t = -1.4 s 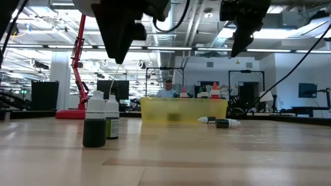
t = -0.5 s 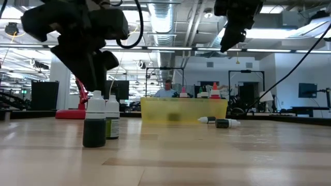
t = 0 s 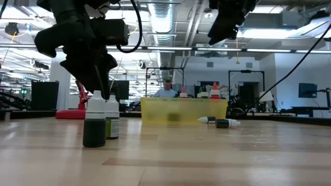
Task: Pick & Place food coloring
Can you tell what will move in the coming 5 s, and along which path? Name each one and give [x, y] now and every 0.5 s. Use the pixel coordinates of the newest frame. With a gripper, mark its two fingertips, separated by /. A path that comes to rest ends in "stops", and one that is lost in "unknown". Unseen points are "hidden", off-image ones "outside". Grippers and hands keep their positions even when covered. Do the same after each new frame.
small dropper bottle with brown label: hidden hidden [126, 116] [126, 116] [131, 116] [135, 116] [146, 105] [160, 83] [163, 80] [159, 92] [156, 104]
robot's left gripper: [108, 99]/[101, 99] [105, 100]/[100, 99] [109, 110]/[103, 108] [117, 105]/[112, 103] [135, 122]/[130, 120] [141, 119]/[137, 118] [143, 117]/[141, 116] [166, 77]/[166, 76] [159, 96]/[160, 96] [160, 106]/[162, 106] [160, 111]/[161, 111]
robot's right gripper: [209, 38]/[210, 45] [197, 27]/[198, 35] [204, 33]/[204, 40] [204, 32]/[204, 39] [206, 33]/[206, 41] [207, 34]/[207, 42] [207, 34]/[207, 42] [209, 36]/[209, 43] [206, 34]/[207, 41] stops

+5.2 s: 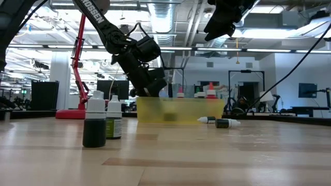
small dropper bottle with lime green label: [114, 117] [114, 117] [114, 117] [114, 117] [114, 117] [114, 117] [114, 117] [115, 117] [116, 117] [119, 115] [126, 110]
robot's left gripper: [158, 111]/[161, 111] [160, 100]/[165, 101] [170, 76]/[173, 74] [171, 65]/[173, 60] [170, 53]/[169, 47] [161, 32]/[160, 24] [142, 60]/[145, 50] [115, 87]/[116, 87] [111, 113]/[112, 118] [113, 116]/[113, 120] [124, 117]/[123, 118]
robot's right gripper: [205, 33]/[206, 40] [205, 33]/[206, 40] [205, 33]/[206, 40] [205, 33]/[206, 40] [205, 33]/[206, 40] [205, 33]/[206, 40] [204, 32]/[204, 39] [198, 26]/[199, 34] [197, 25]/[197, 33] stops

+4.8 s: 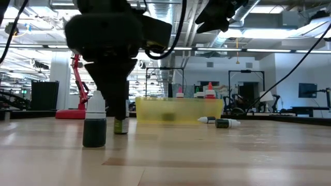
small dropper bottle with lime green label: [122, 114] [133, 105] [144, 95] [153, 89] [151, 97] [148, 105] [147, 110] hidden hidden hidden hidden
robot's left gripper: [119, 117]/[118, 118] [140, 91]/[140, 91] [145, 70]/[146, 70] [153, 91]/[154, 91] [148, 108]/[149, 108] [147, 113]/[148, 113] [150, 108]/[152, 108] [160, 90]/[162, 89] [166, 84]/[167, 81] [148, 69]/[146, 62] [110, 42]/[83, 18]

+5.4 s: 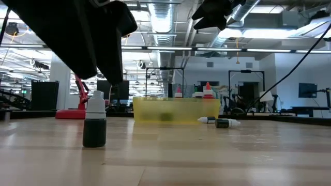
dark green dropper bottle with white cap: [95, 119] [95, 119] [95, 119] [102, 118] [124, 95] [145, 74] [151, 87] [149, 100] [149, 106] [148, 111] [148, 111]
robot's left gripper: [117, 83]/[90, 77] [113, 112]/[92, 116] [108, 117]/[93, 121] [106, 120]/[104, 120] [142, 71]/[141, 70] [150, 79]/[150, 79] [150, 92]/[150, 92] [148, 107]/[149, 107] [148, 109]/[149, 109] [149, 109]/[150, 109] [153, 81]/[154, 80]

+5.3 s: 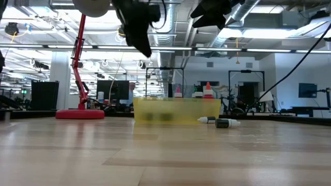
robot's left gripper: [149, 58]/[149, 55] [125, 54]/[124, 51] [112, 69]/[108, 65] [99, 50]/[93, 45] [100, 36]/[95, 28] [76, 13]/outside [17, 30]/outside outside outside outside outside
robot's right gripper: [191, 18]/[193, 27] [191, 18]/[193, 26] [188, 13]/[190, 23] [182, 0]/[185, 12] stops

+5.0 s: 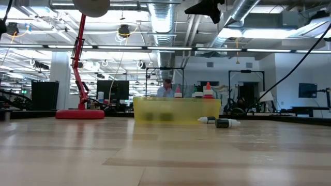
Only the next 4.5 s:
tall red bottle with white label: hidden hidden [133, 57] [167, 77] [179, 96] [179, 103] stops
robot's left gripper: outside [31, 46]/[19, 42] [135, 42]/[135, 41] [172, 64]/[174, 64] [177, 84]/[179, 85] [176, 94]/[178, 95] [172, 97]/[175, 97] [173, 96]/[176, 96] stops

